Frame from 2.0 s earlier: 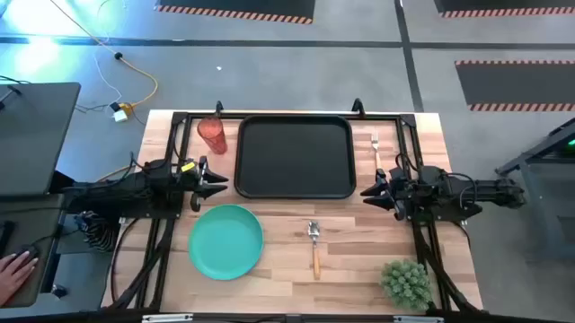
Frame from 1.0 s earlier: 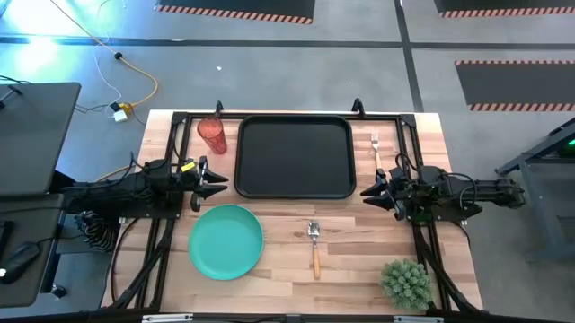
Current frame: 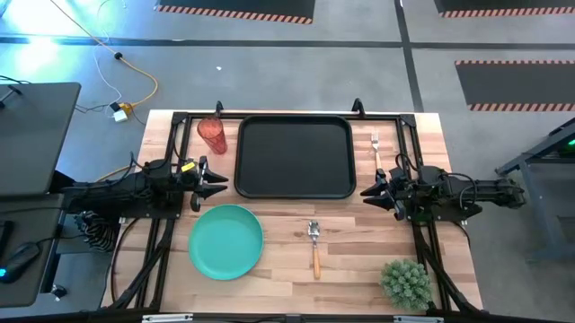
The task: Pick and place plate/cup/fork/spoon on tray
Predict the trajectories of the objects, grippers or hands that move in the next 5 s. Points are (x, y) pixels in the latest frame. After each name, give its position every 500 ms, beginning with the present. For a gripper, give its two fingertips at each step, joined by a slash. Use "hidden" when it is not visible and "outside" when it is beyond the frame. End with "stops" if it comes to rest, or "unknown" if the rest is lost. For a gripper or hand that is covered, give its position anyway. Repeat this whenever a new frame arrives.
robot's left gripper: (228, 181)/(228, 187) (228, 181)/(228, 187) (228, 180)/(228, 186) (227, 169)/(228, 172) (225, 163)/(226, 165) (222, 154)/(222, 156) (217, 148)/(217, 150) (200, 125)/(202, 129) (209, 112)/(214, 117) (213, 111)/(219, 114) (218, 119)/(224, 122)
robot's right gripper: (363, 200)/(361, 195) (363, 200)/(361, 195) (363, 200)/(361, 195) (363, 200)/(361, 195) (363, 200)/(361, 195) (361, 185)/(359, 181) (360, 181)/(360, 178) stops

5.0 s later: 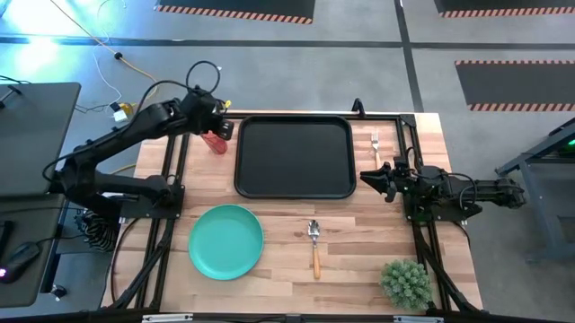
red translucent cup: (212, 135) (212, 135) (212, 135) (212, 135) (216, 129) (225, 115) (236, 104) (251, 104) (255, 112) (252, 126) (252, 127)
robot's left gripper: (218, 119)/(224, 122) (219, 125)/(225, 127) (219, 129)/(225, 131) (221, 133)/(226, 135) (223, 133)/(223, 133) (227, 120)/(227, 120) (242, 97)/(243, 98) (254, 100)/(255, 101) (259, 116)/(259, 116) (258, 123)/(258, 124) (257, 125)/(258, 126)

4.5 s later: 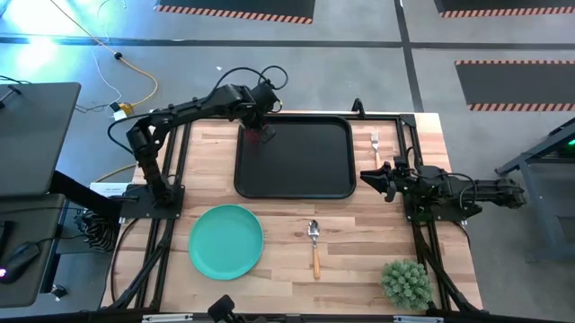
robot's left gripper: (258, 123)/(258, 124) (257, 125)/(258, 126) (258, 126)/(259, 127) (257, 125)/(260, 127) (256, 123)/(261, 127) (253, 117)/(258, 121) (250, 113)/(255, 118) (250, 126)/(254, 131) (244, 136)/(249, 141) (250, 136)/(254, 141) (250, 136)/(254, 141)
robot's right gripper: (361, 176)/(360, 173) (361, 176)/(360, 173) (361, 176)/(360, 173) (361, 176)/(360, 173) (361, 176)/(360, 173) (361, 176)/(360, 173) (368, 168)/(366, 166) (382, 148)/(381, 145) (395, 139)/(398, 138) (395, 151)/(401, 150) (388, 164)/(394, 163)

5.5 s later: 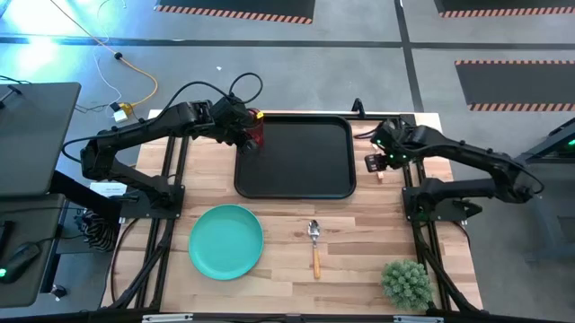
fork with wooden handle: (377, 155) (377, 155) (377, 155) (377, 155) (377, 155) (370, 151) (358, 138) (352, 124) (349, 135) (343, 153) (343, 159)
robot's right gripper: (378, 166)/(387, 164) (375, 166)/(384, 165) (375, 166)/(383, 165) (375, 166)/(380, 166) (376, 166)/(378, 166) (369, 161)/(370, 161) (356, 145)/(357, 146) (350, 128)/(351, 128) (348, 143)/(350, 143) (342, 162)/(343, 162) (342, 167)/(343, 167)

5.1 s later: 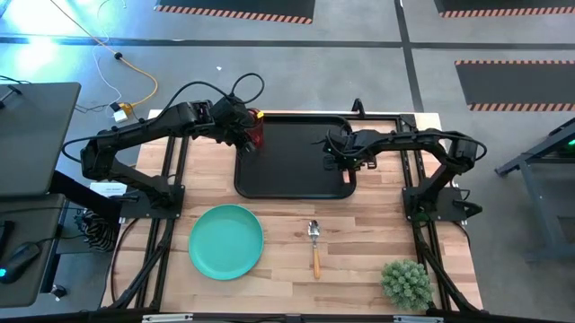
robot's left gripper: (250, 137)/(254, 142) (250, 137)/(254, 142) (250, 137)/(254, 142) (250, 137)/(254, 142) (250, 137)/(254, 142) (250, 140)/(254, 145) (240, 164)/(242, 171) (235, 191)/(237, 198) (224, 206)/(225, 213) (216, 205)/(217, 212) (216, 201)/(217, 208)
robot's right gripper: (343, 168)/(344, 168) (341, 167)/(342, 167) (340, 170)/(341, 170) (338, 170)/(343, 170) (337, 168)/(342, 168) (331, 164)/(336, 164) (329, 163)/(334, 163) (325, 170)/(329, 169) (327, 166)/(331, 164) stops

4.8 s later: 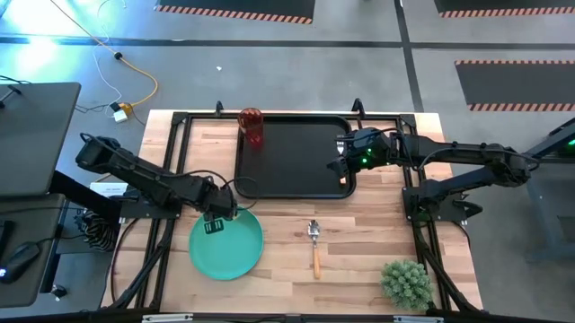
teal plate: (226, 241) (226, 241) (226, 241) (226, 241) (235, 247) (266, 224) (290, 193) (300, 173) (302, 161) (300, 148) (300, 152)
robot's left gripper: (215, 203)/(217, 210) (218, 201)/(220, 208) (216, 204)/(218, 211) (217, 208)/(217, 209) (224, 213)/(224, 213) (248, 194)/(248, 194) (268, 166)/(268, 166) (270, 161)/(270, 161) (268, 149)/(268, 149) (266, 144)/(266, 144) (267, 153)/(267, 153)
robot's right gripper: (327, 166)/(331, 164) (327, 166)/(331, 164) (327, 166)/(331, 164) (327, 165)/(331, 163) (327, 165)/(331, 163) (327, 164)/(330, 163) (323, 156)/(327, 155) (330, 137)/(334, 137) (334, 128)/(338, 127) (336, 123)/(340, 122) (341, 113)/(345, 112)

